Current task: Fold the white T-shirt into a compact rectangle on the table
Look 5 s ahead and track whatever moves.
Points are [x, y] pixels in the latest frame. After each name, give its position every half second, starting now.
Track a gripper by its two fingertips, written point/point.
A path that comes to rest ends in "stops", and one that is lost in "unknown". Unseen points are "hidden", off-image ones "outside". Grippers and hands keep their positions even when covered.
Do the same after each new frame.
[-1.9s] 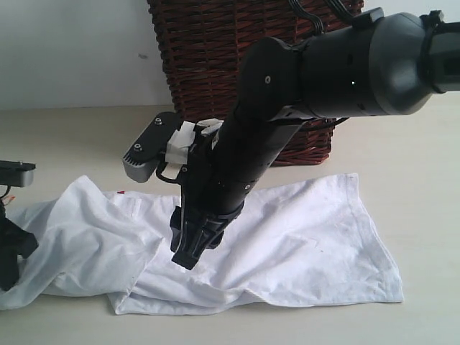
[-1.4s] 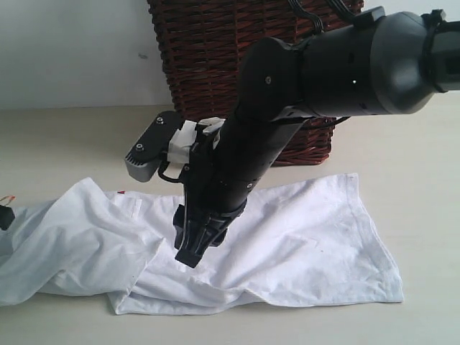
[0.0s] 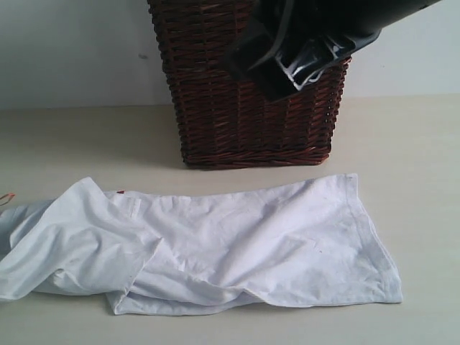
white T-shirt with red lettering: [203, 248] [192, 249] [139, 246] [125, 242] [175, 255] [239, 277] [283, 299] [294, 314] [293, 303] [291, 291] [297, 286]
robot's left gripper: outside outside outside [7, 125]/[13, 126] [201, 178]/[206, 182] [250, 223]/[254, 229] [294, 336]/outside outside [104, 76]/[104, 77] [72, 50]/[73, 51] [63, 60]/[63, 60]
robot's right gripper: [218, 64]/[249, 27] [218, 69]/[249, 31] [219, 73]/[249, 35] [216, 85]/[247, 49] [265, 2]/outside outside outside outside [313, 266]/[313, 266] [335, 320]/[336, 320] [341, 224]/[341, 224]

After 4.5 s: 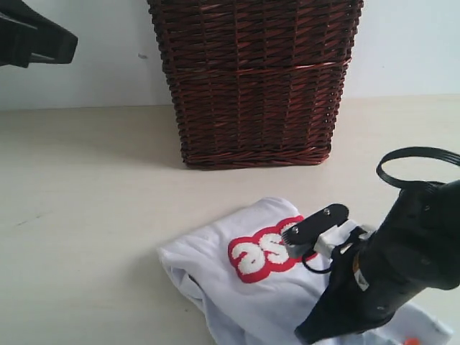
white T-shirt with red lettering: [291, 291] [297, 286] [302, 280] [299, 269] [282, 248] [265, 227] [259, 219] stops
robot's left gripper: [72, 50]/[73, 51] [63, 60]/[63, 60] [62, 57]/[62, 57] [47, 65]/[48, 65] [44, 65]/[45, 65] [44, 65]/[45, 65] [1, 20]/[2, 20] outside outside outside outside
robot's right gripper: [335, 320]/[336, 320] [341, 224]/[341, 224] [333, 237]/[333, 237] [332, 301]/[332, 301] [309, 234]/[309, 233] [283, 208]/[283, 207] [326, 111]/[327, 111] outside outside outside outside

